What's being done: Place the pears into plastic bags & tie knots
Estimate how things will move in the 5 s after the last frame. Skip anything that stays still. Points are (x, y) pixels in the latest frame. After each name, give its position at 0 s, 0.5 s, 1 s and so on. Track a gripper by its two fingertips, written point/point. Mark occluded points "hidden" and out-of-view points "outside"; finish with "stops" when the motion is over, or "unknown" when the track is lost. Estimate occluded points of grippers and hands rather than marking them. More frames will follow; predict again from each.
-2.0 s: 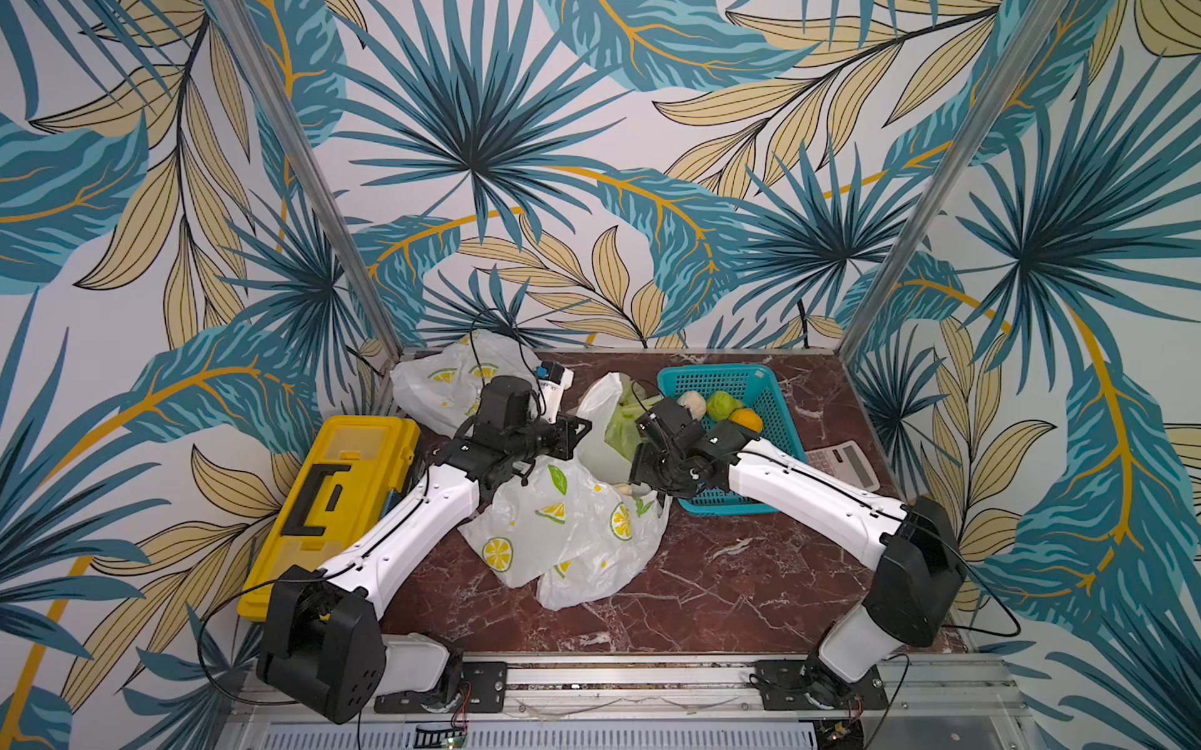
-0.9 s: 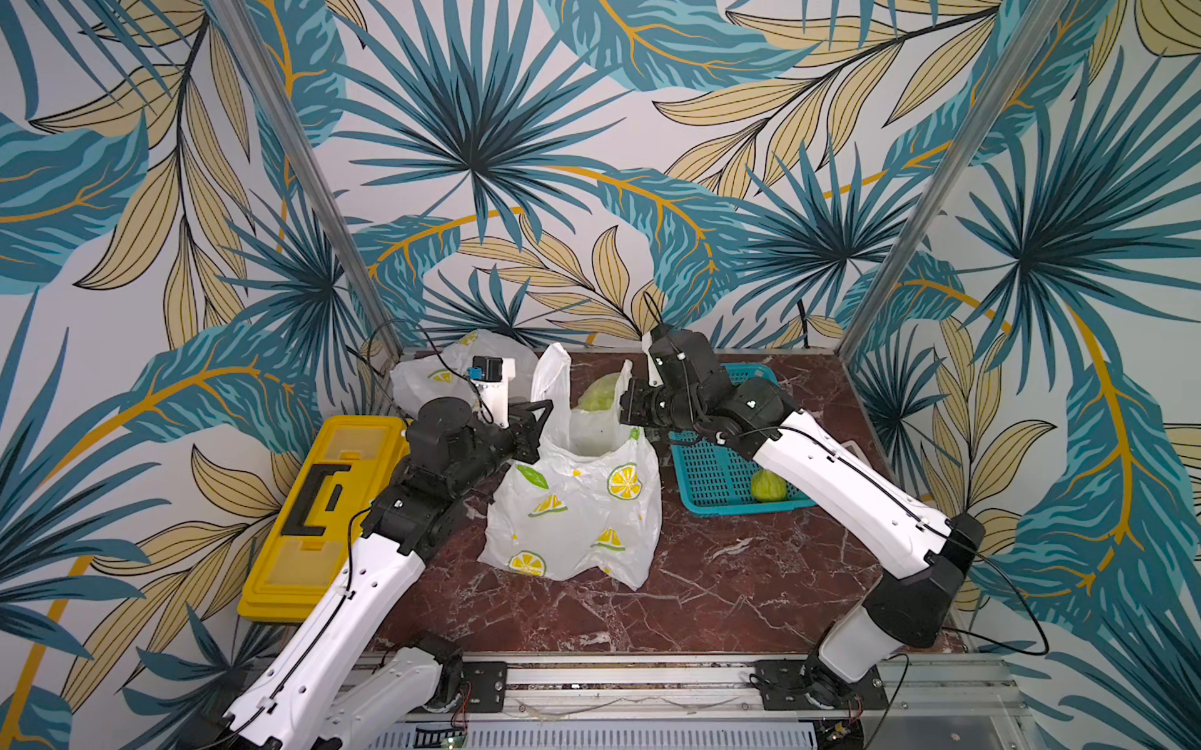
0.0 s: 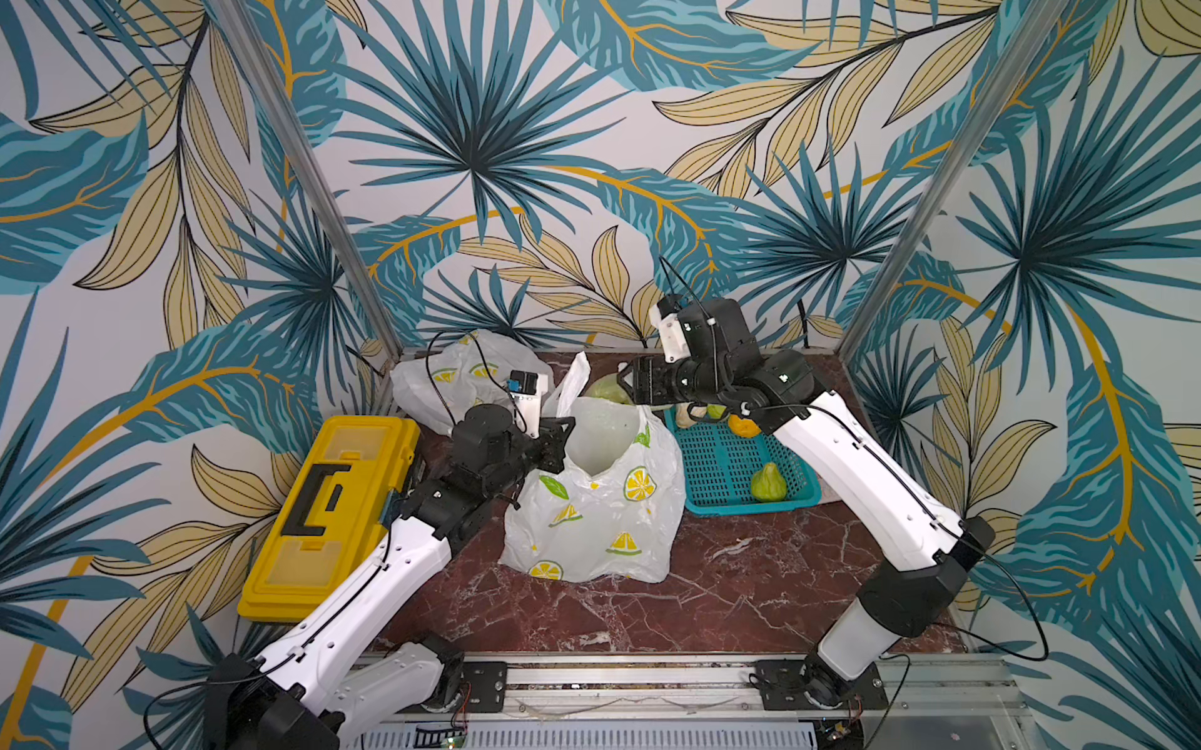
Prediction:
robot's left gripper: (574, 421)/(575, 421) (577, 423)/(578, 423) (541, 430)/(574, 442) (539, 398)/(580, 429) (571, 406)/(587, 431) (580, 415)/(580, 416) (572, 414)/(572, 414) (573, 415)/(573, 415) (558, 414)/(558, 414) (584, 433)/(585, 433) (594, 440)/(600, 448)
robot's right gripper: (618, 379)/(650, 377) (564, 365)/(591, 370) (560, 349)/(562, 349) (553, 361)/(555, 361) (543, 364)/(545, 364) (553, 360)/(567, 365) (656, 403)/(692, 403) (631, 412)/(664, 412) (645, 414)/(649, 414) (618, 430)/(619, 430) (604, 434)/(604, 434)

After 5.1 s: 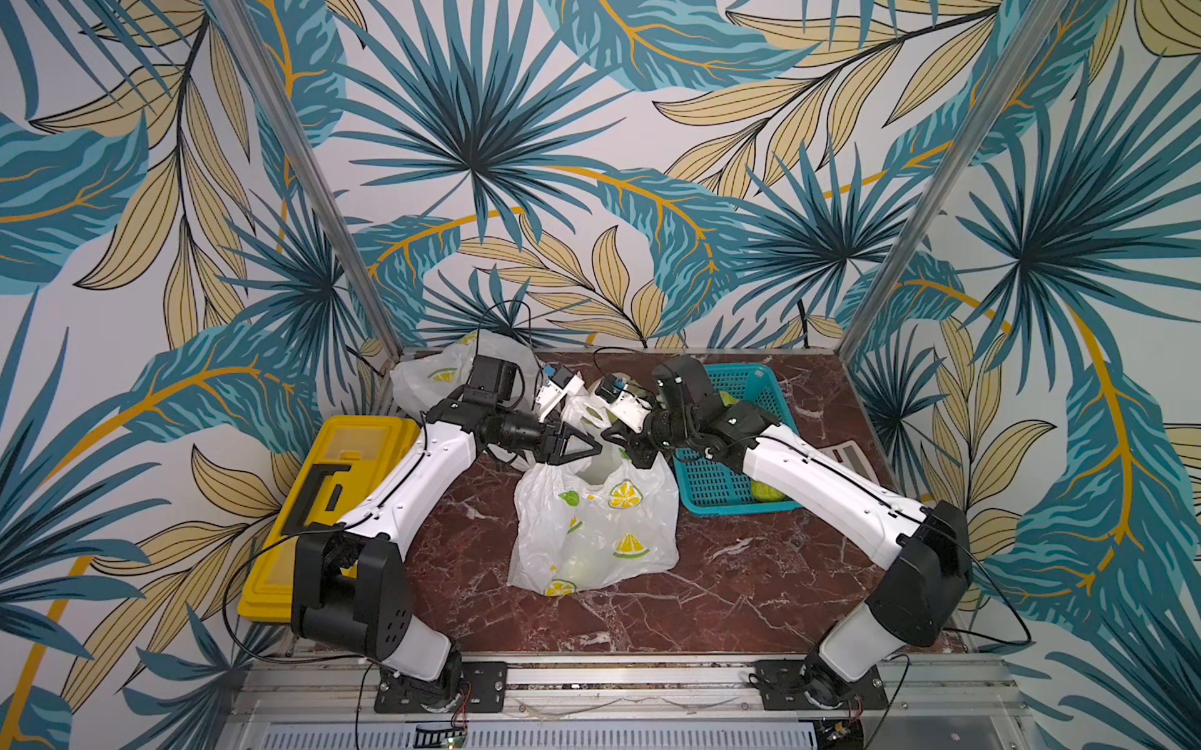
robot's left gripper: (594, 440)/(600, 448) (597, 425)/(599, 429) (594, 426)/(594, 426) (593, 425)/(593, 425) (589, 422)/(593, 424) (586, 426)/(589, 429) (590, 428)/(590, 428) (586, 432)/(589, 434) (578, 442)/(588, 449) (578, 443)/(588, 451) (580, 443)/(580, 443)
robot's right gripper: (603, 437)/(603, 437) (596, 445)/(597, 442) (596, 398)/(612, 392) (572, 386)/(588, 390) (579, 390)/(579, 390) (592, 378)/(592, 378) (603, 427)/(603, 427) (592, 460)/(592, 459) (595, 462)/(595, 462) (591, 466)/(591, 466) (594, 470)/(600, 459)

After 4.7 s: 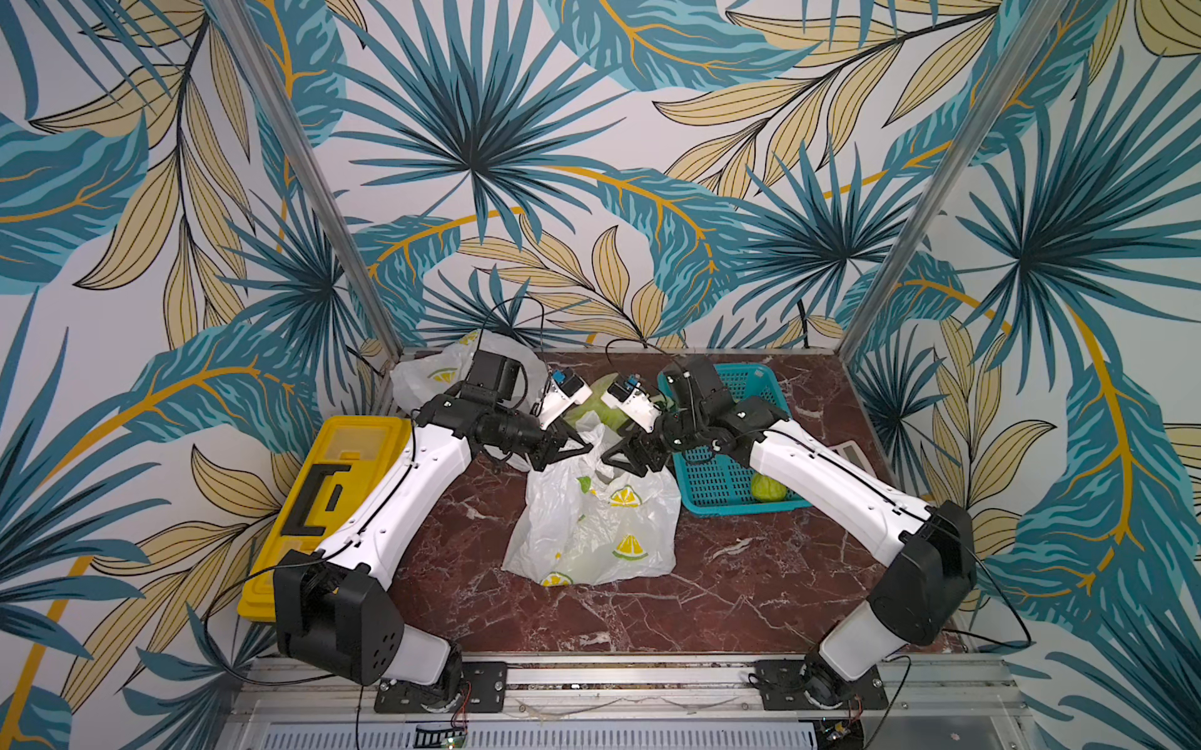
white lemon-print plastic bag: (591, 510) (591, 510) (590, 511) (593, 506) (590, 497) (586, 501) (585, 499) (582, 492) stops
robot's left gripper: (579, 441)/(587, 446) (584, 445)/(584, 445) (594, 450)/(594, 450) (592, 448)/(594, 451) (584, 466)/(592, 481) (543, 422)/(557, 439) (574, 438)/(585, 448) (567, 441)/(576, 448) (585, 424)/(593, 432) (561, 425)/(573, 435) (575, 430)/(582, 437)
robot's right gripper: (591, 465)/(591, 465) (607, 458)/(619, 438) (599, 464)/(612, 442) (596, 451)/(596, 451) (581, 417)/(581, 417) (570, 427)/(570, 427) (580, 416)/(580, 416) stops

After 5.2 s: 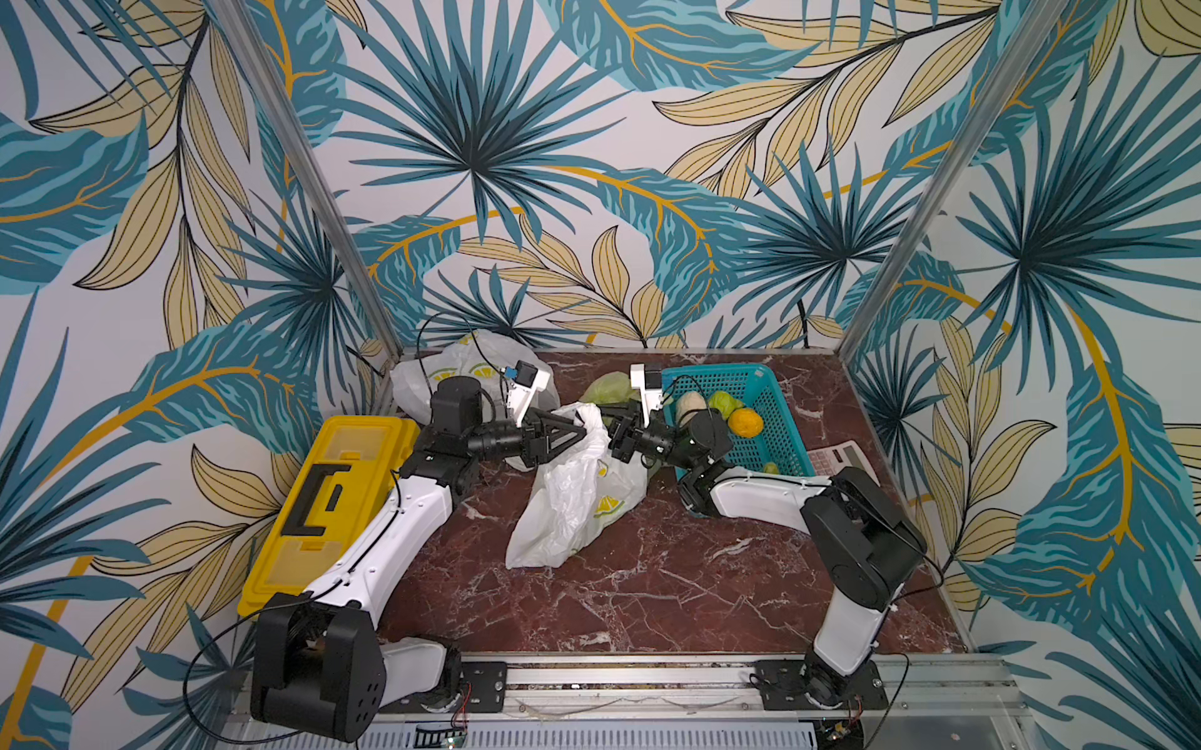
robot's left gripper: (579, 425)/(586, 433) (581, 424)/(581, 424) (575, 422)/(575, 422) (571, 426)/(571, 426) (564, 424)/(568, 429) (567, 423)/(569, 425) (558, 416)/(558, 416) (550, 418)/(550, 418) (548, 424)/(548, 424) (545, 425)/(545, 425) (553, 438)/(553, 438)
robot's right gripper: (577, 411)/(577, 409) (578, 411)/(579, 409) (582, 413)/(583, 410) (576, 414)/(576, 414) (575, 415)/(575, 415) (572, 419)/(572, 419) (590, 417)/(594, 414) (572, 454)/(585, 452) (552, 446)/(564, 446) (570, 452)/(570, 452) (589, 459)/(589, 459)

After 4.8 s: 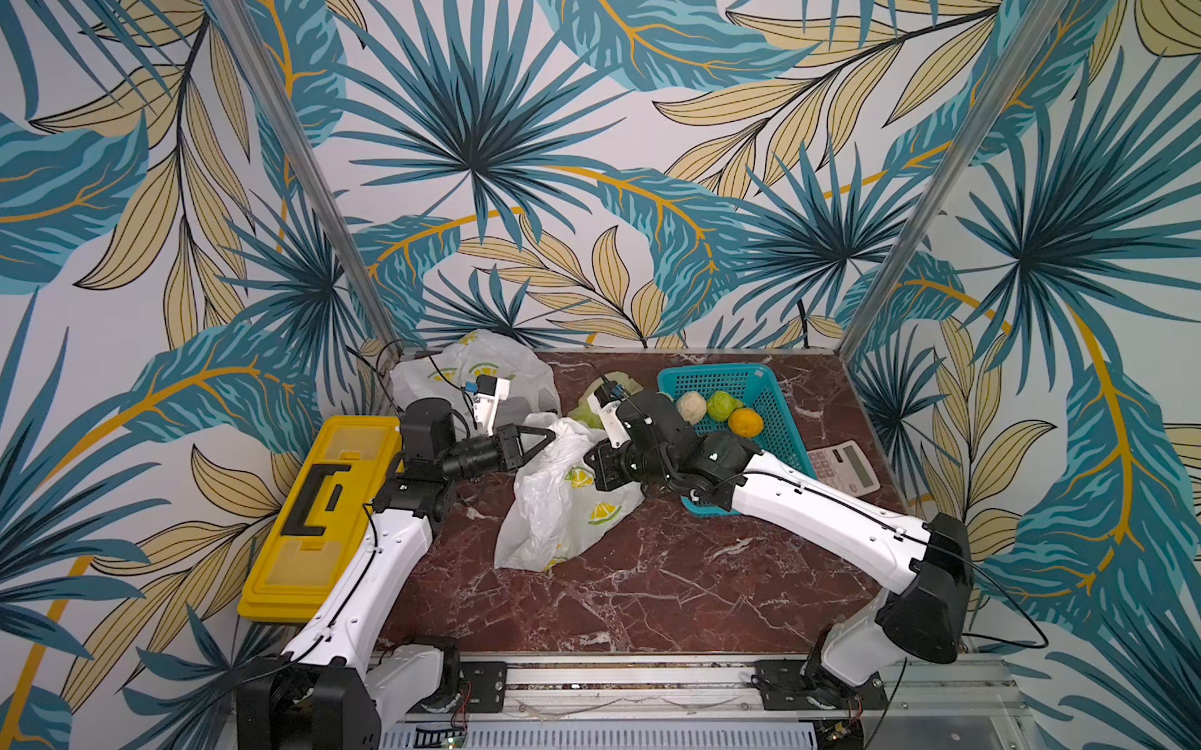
robot's left gripper: (552, 433)/(552, 433) (548, 442)/(548, 442) (549, 449)/(549, 449) (552, 440)/(552, 440) (557, 441)/(557, 441) (557, 441)/(557, 441) (533, 438)/(540, 440) (561, 449)/(566, 451) (527, 437)/(539, 440) (545, 426)/(552, 427) (546, 420)/(546, 420)
robot's right gripper: (587, 458)/(588, 458) (568, 457)/(568, 457) (590, 457)/(590, 457) (590, 458)/(590, 458) (587, 446)/(607, 446) (560, 439)/(583, 443) (562, 442)/(563, 442) (555, 433)/(555, 433) (556, 430)/(556, 431) (556, 429)/(556, 429) (564, 430)/(568, 434)

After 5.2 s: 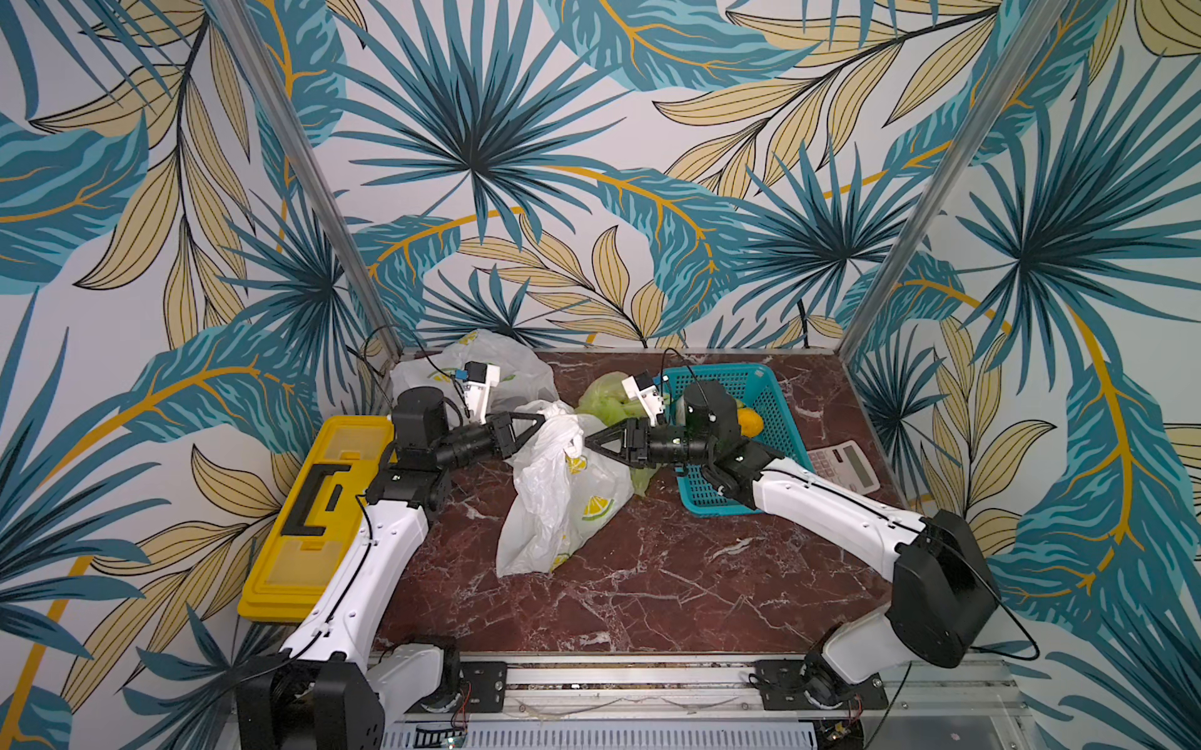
robot's right gripper: (585, 442)/(591, 446) (571, 443)/(577, 447) (566, 446)/(571, 449) (569, 449)/(569, 449) (600, 456)/(600, 456) (598, 464)/(601, 464) (578, 442)/(599, 449) (590, 436)/(611, 446) (557, 440)/(573, 447) (549, 440)/(550, 440) (548, 440)/(548, 441)

